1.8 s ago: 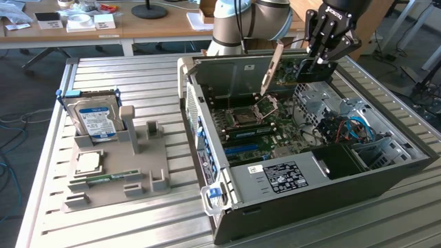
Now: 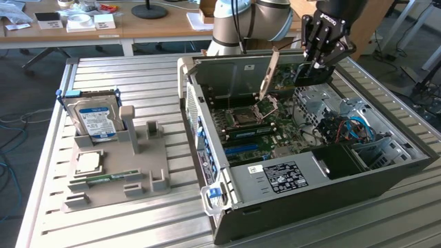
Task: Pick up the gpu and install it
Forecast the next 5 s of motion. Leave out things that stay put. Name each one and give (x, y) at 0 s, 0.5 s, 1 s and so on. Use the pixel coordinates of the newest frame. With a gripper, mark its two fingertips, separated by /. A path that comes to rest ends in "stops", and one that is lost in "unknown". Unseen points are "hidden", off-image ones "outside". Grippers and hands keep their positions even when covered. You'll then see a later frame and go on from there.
graphics card with metal bracket: (298, 72) (297, 73) (296, 74) (294, 76) (294, 76) (293, 77) (291, 79) (289, 82) (288, 83) stops
gripper: (305, 69)/(310, 74) (305, 70)/(309, 74) (303, 72)/(307, 77) (301, 73)/(306, 78) (301, 73)/(306, 78) (301, 73)/(305, 78) (299, 76)/(303, 81) (297, 79)/(301, 84) (296, 80)/(300, 85) stops

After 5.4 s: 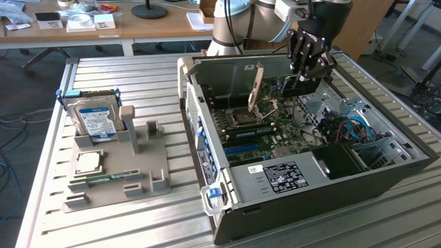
graphics card with metal bracket: (284, 85) (283, 85) (283, 85) (282, 86) (281, 87) (281, 88) (280, 90) (278, 92) (278, 95) stops
gripper: (292, 81)/(296, 86) (292, 81)/(296, 86) (291, 82)/(295, 87) (290, 83)/(294, 88) (290, 83)/(294, 88) (290, 84)/(294, 89) (288, 87)/(292, 91) (287, 89)/(291, 94) (286, 91)/(290, 96) stops

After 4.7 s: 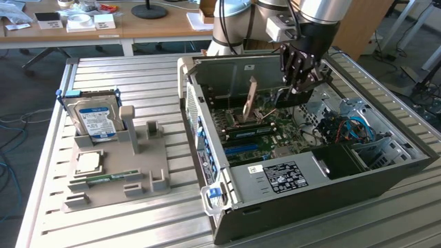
graphics card with metal bracket: (276, 96) (275, 97) (274, 97) (273, 98) (272, 99) (271, 100) stops

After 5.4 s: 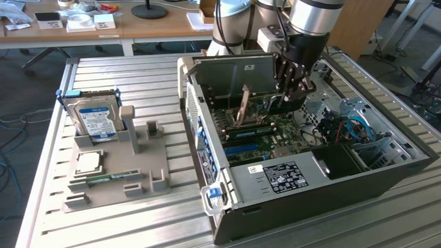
graphics card with metal bracket: (269, 103) (269, 104) (268, 106) (267, 106) (265, 107) (264, 108) (263, 108) stops
gripper: (278, 99)/(282, 104) (277, 101)/(280, 106) (277, 102)/(280, 107) (276, 102)/(279, 107) (275, 103)/(278, 108) (273, 103)/(276, 109) (272, 104)/(275, 109) stops

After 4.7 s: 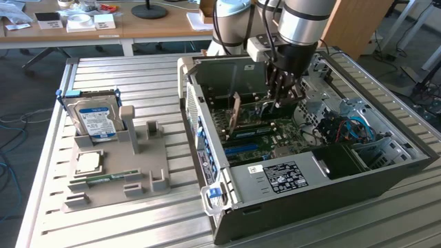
graphics card with metal bracket: (261, 110) (261, 112) (260, 114) (258, 116) stops
gripper: (270, 106)/(274, 111) (270, 107)/(273, 113) (270, 109)/(274, 115) (270, 111)/(273, 116) (267, 113)/(270, 119) stops

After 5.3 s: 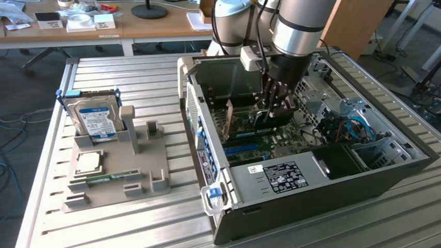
graphics card with metal bracket: (256, 118) (256, 120) (255, 120) (255, 121) (255, 122) (254, 123) (254, 124) (253, 125) (252, 126) stops
gripper: (265, 114)/(268, 120) (265, 115)/(268, 121) (265, 116)/(268, 121) (265, 116)/(268, 122) (265, 117)/(268, 123) (264, 119)/(267, 125) (264, 120)/(267, 125) (263, 120)/(266, 126) (262, 122)/(264, 127) stops

